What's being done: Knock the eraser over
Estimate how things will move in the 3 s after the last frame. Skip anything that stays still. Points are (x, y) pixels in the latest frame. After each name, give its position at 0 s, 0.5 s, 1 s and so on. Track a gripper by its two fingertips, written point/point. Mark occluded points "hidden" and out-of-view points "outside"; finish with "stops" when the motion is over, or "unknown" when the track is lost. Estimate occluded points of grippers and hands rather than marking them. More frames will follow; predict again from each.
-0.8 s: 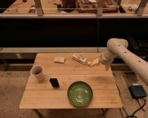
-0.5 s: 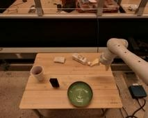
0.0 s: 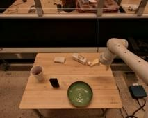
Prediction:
robot's right gripper: (105, 70)/(91, 67) (105, 70)/(91, 67) (96, 73)/(88, 72) (82, 75)/(80, 76) (73, 81)/(71, 81) (65, 87)/(63, 87) (55, 86)/(53, 87)

